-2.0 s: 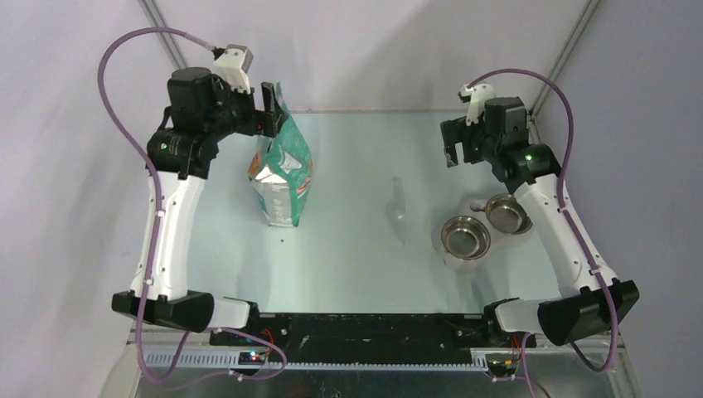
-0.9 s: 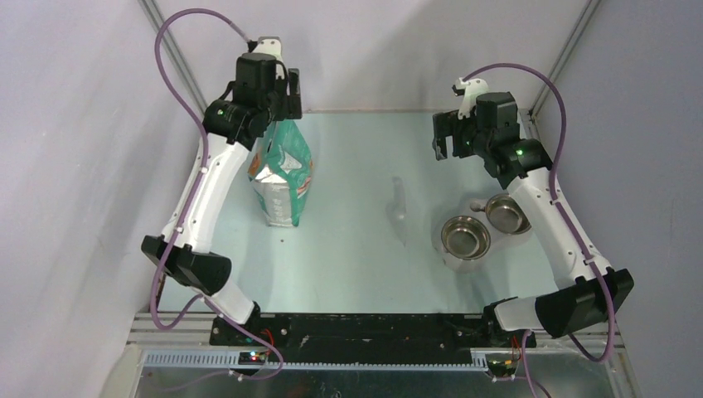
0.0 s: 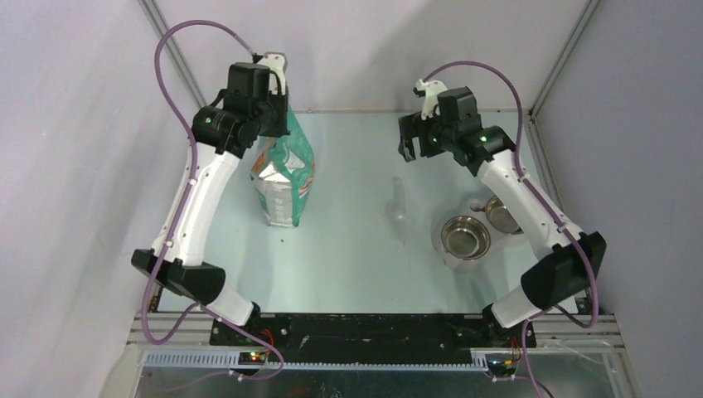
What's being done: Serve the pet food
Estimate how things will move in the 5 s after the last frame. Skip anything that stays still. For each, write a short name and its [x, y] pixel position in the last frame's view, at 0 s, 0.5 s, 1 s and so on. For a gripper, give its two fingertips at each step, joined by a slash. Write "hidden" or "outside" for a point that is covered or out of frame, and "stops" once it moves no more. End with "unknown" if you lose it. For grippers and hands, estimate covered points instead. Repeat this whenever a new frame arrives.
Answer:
robot's left gripper: [285, 123]/[285, 123] [306, 115]/[306, 115] [281, 113]/[306, 116] [258, 100]/[280, 95] [268, 107]/[280, 104] [270, 114]/[279, 111] [278, 116]/[281, 114] [281, 115]/[282, 115] [280, 117]/[280, 117] [259, 113]/[259, 113] [265, 105]/[289, 100]
robot's right gripper: [401, 149]/[428, 140] [371, 121]/[395, 111] [327, 125]/[342, 116] [312, 103]/[330, 100] [296, 102]/[312, 100] [284, 105]/[299, 105] [282, 110]/[293, 111] [282, 111]/[293, 112] [288, 112]/[288, 112] [296, 113]/[296, 113] [298, 107]/[298, 107]

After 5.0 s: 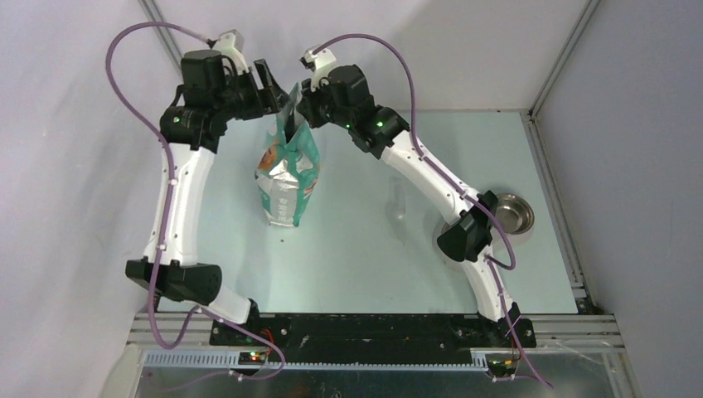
teal pet food bag: [288, 165] [287, 164] [294, 163] [290, 165] [289, 166] [289, 166] [289, 166] [290, 165] [291, 163] [298, 150] [302, 151]
robot's left gripper: [263, 103]/[288, 97] [275, 121]/[286, 119] [242, 77]/[242, 77] [270, 97]/[296, 99] [257, 100]/[284, 101] [269, 114]/[290, 114] [283, 121]/[283, 121] [289, 122]/[289, 122] [287, 121]/[287, 121] [264, 107]/[264, 107] [276, 107]/[277, 107]
robot's right gripper: [299, 107]/[299, 107] [300, 107]/[300, 107] [328, 87]/[328, 87] [322, 78]/[334, 74] [315, 88]/[328, 83] [308, 93]/[325, 86] [288, 102]/[308, 96] [286, 109]/[303, 105] [305, 113]/[305, 113] [319, 96]/[319, 96] [314, 95]/[317, 94]

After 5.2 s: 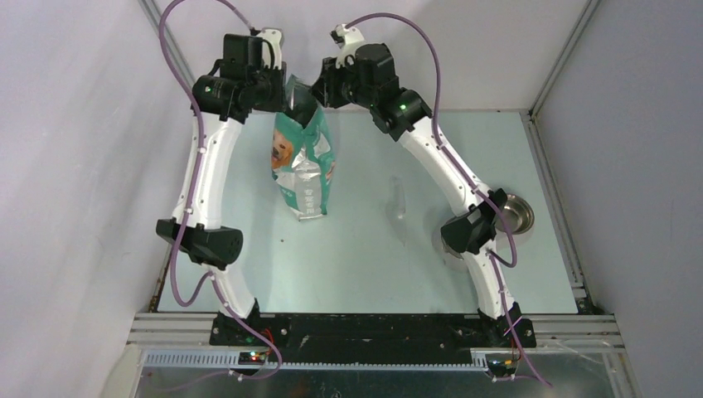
clear plastic scoop: [399, 210] [399, 210] [399, 210] [399, 210] [399, 210] [399, 210] [399, 210] [399, 210] [398, 210] [390, 206] [391, 185]
robot's left gripper: [275, 100]/[285, 101] [265, 87]/[293, 89] [243, 69]/[283, 80] [277, 119]/[306, 148] [276, 116]/[306, 147] [352, 112]/[375, 140] [401, 171]/[426, 194] [399, 194]/[423, 212] [379, 223]/[393, 236] [368, 216]/[370, 218] [371, 206]/[371, 206]
robot's right gripper: [309, 92]/[315, 90] [321, 81]/[333, 77] [390, 128]/[407, 127] [399, 186]/[412, 187] [395, 196]/[408, 196] [444, 145]/[460, 149] [489, 114]/[508, 123] [496, 113]/[511, 124] [491, 112]/[504, 123] [483, 115]/[495, 125] [466, 139]/[480, 144]

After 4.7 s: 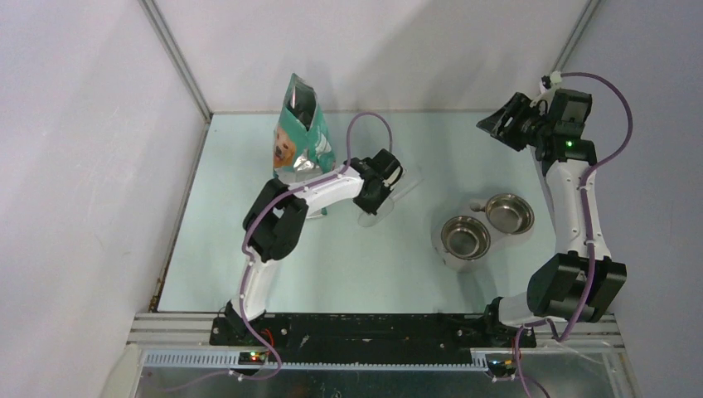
clear plastic scoop: [387, 200] [395, 170] [401, 160] [400, 157] [397, 156] [393, 157] [391, 155] [390, 154] [393, 156] stops
robot's left gripper: [369, 213]/[369, 213] [378, 180]/[378, 180] [383, 170]/[383, 170] [378, 172]/[378, 172] [374, 155]/[382, 169] [384, 125]/[391, 136] [377, 131]/[386, 146] [388, 144]/[390, 148] [392, 149]/[392, 149] stops
robot's right gripper: [478, 124]/[490, 133] [459, 145]/[468, 145] [419, 145]/[426, 137] [406, 143]/[408, 140] [413, 138]/[416, 136] [411, 132]/[413, 133] [414, 128]/[416, 128] [412, 126]/[414, 126] [413, 126]/[418, 127] [414, 137]/[422, 136] [409, 145]/[413, 145]

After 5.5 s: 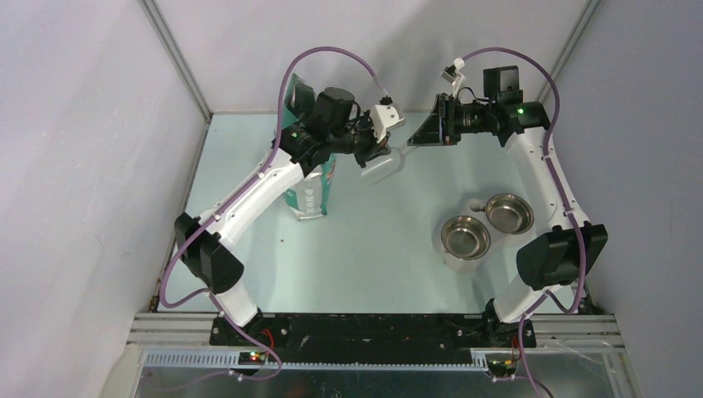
teal pet food bag: [303, 152] [303, 152] [303, 152] [303, 152] [303, 152] [303, 152] [303, 152] [304, 152] [306, 151] [312, 152] [326, 157]
clear plastic scoop: [393, 161] [419, 167] [459, 187] [473, 216] [465, 227] [446, 213] [426, 195] [409, 166] [379, 104] [358, 71] [359, 102]
double steel pet bowl: [487, 230] [487, 230] [487, 230] [487, 230] [483, 228] [469, 217] [450, 202] [443, 196] stops
robot's left gripper: [391, 152]/[391, 152] [388, 146]/[393, 157] [352, 111]/[373, 133] [334, 88]/[360, 108] [299, 66]/[333, 85] [273, 64]/[311, 80] [252, 64]/[292, 74] [262, 101]/[294, 100] [285, 104]/[286, 104] [313, 107]/[313, 107] [333, 108]/[333, 108]
robot's right gripper: [408, 143]/[413, 143] [411, 145]/[414, 146] [476, 182]/[481, 180] [487, 217]/[493, 214] [466, 216]/[470, 212] [447, 198]/[450, 193] [418, 178]/[420, 172] [420, 168]/[423, 162] [413, 109]/[419, 104] [357, 62]/[363, 57] [362, 113]/[367, 108]

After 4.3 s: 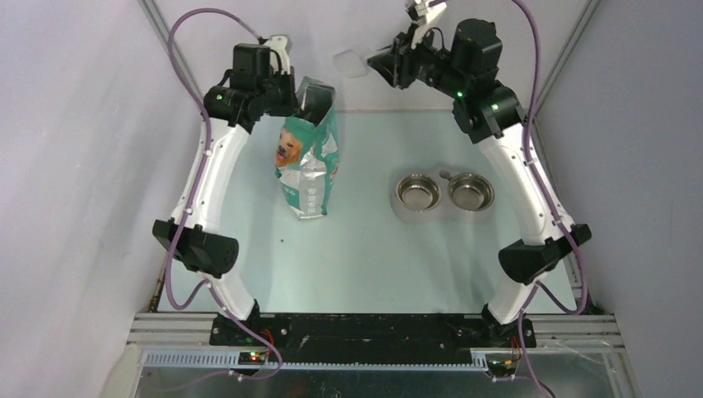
teal pet food bag: [308, 151] [321, 155] [333, 160] [334, 161] [337, 163] [335, 165] [332, 165] [330, 164] [330, 163] stops
clear plastic scoop: [358, 62] [359, 92] [358, 119] [354, 124] hidden hidden hidden [345, 134] [348, 128] [353, 119] [356, 114]
robot's left gripper: [300, 105]/[300, 105] [324, 107]/[324, 107] [345, 113]/[345, 113] [336, 117]/[345, 121] [347, 122]/[348, 123] [354, 125]/[354, 125] [350, 127]/[350, 127] [350, 129]/[350, 129] [339, 119]/[339, 119] [335, 112]/[335, 112] [329, 107]/[329, 107]
robot's right gripper: [370, 59]/[376, 54] [358, 93]/[363, 88] [365, 127]/[370, 123] [360, 125]/[365, 121] [360, 131]/[364, 127] [353, 140]/[357, 137] [345, 149]/[348, 145] [349, 142]/[351, 142] [360, 126]/[362, 127] [370, 113]/[373, 114] [381, 99]/[384, 101]

